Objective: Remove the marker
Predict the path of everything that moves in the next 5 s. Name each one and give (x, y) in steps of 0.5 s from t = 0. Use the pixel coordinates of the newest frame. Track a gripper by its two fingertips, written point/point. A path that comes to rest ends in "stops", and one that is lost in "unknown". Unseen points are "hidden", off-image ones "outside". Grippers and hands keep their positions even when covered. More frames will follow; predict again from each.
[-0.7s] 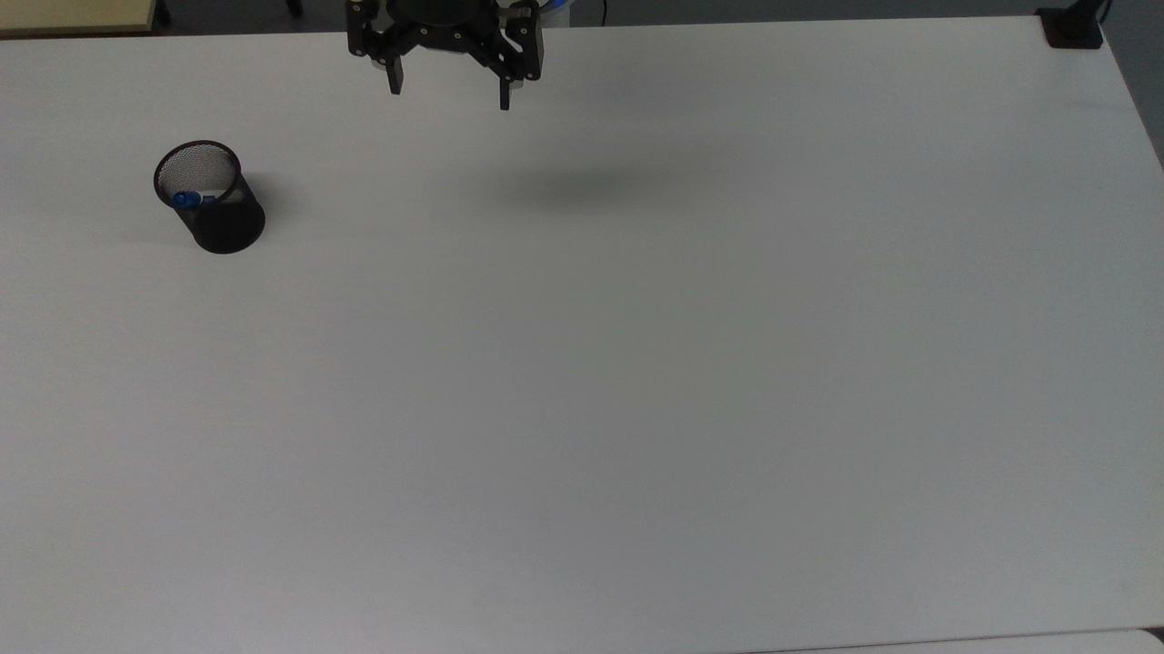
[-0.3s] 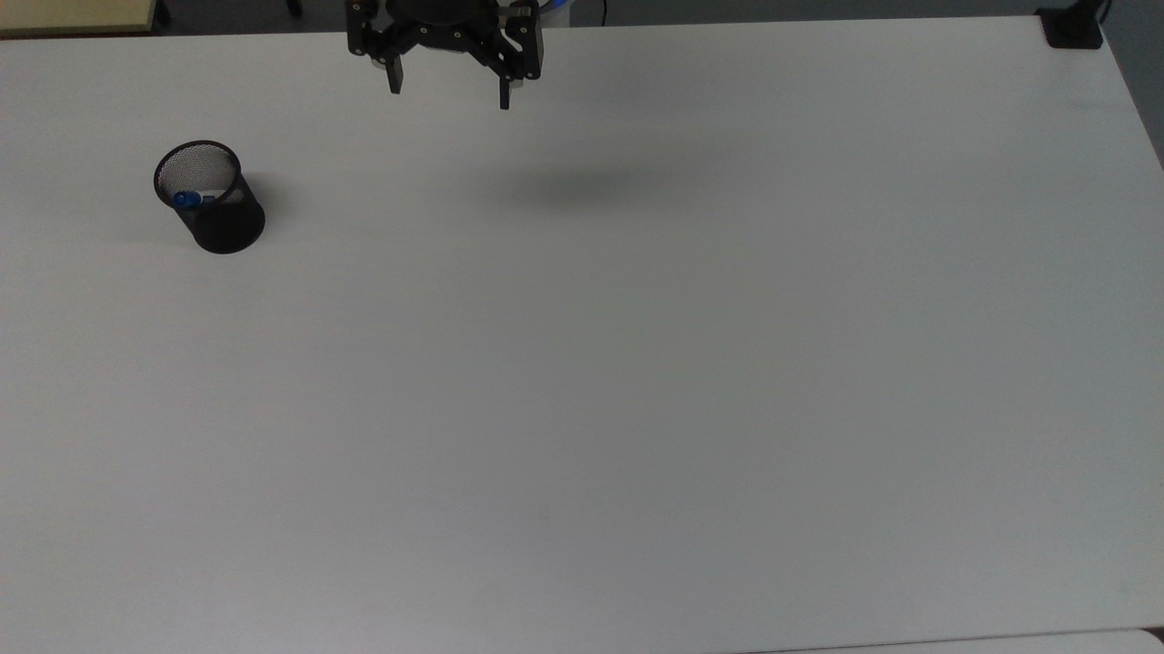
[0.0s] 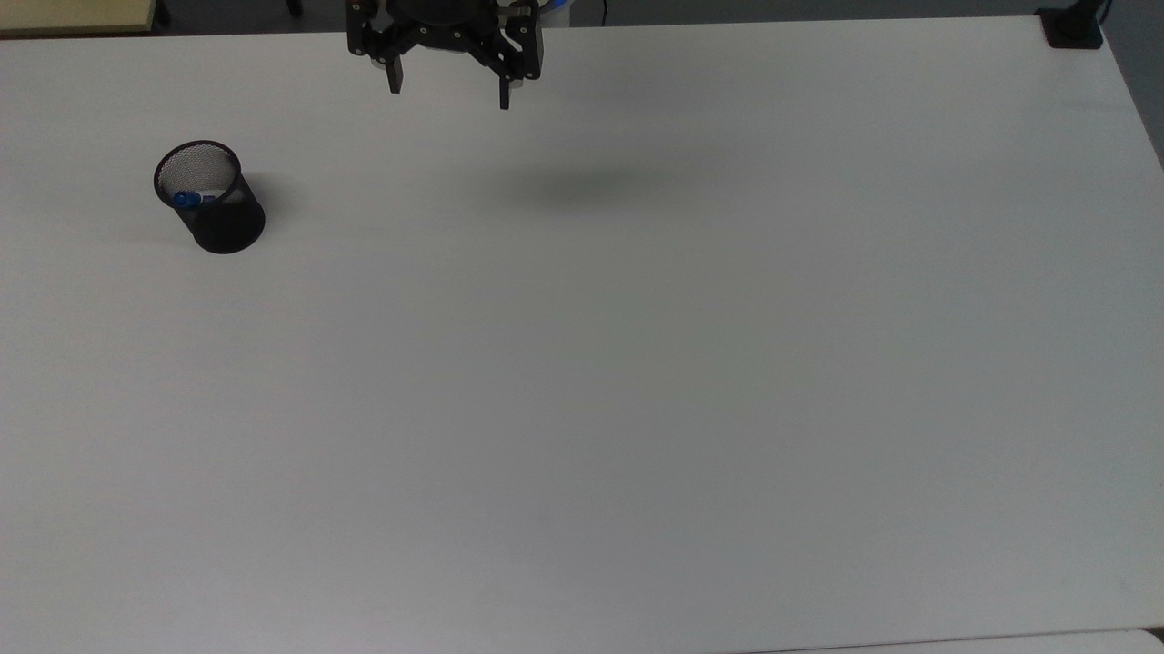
white marker with blue cap: (209, 203) (209, 203) (209, 203) (209, 203) (209, 203) (201, 199) (159, 169) (192, 145) (272, 149) (349, 194) (369, 222)
gripper: (401, 85)/(500, 98) (333, 88)/(430, 110) (170, 114)/(266, 137) (121, 162)/(196, 172) (165, 198)/(206, 202) (174, 208)/(190, 209) (136, 187)/(153, 189) (150, 129)/(168, 131) (271, 162)/(289, 162) (340, 208)/(358, 207) (342, 247)/(389, 247)

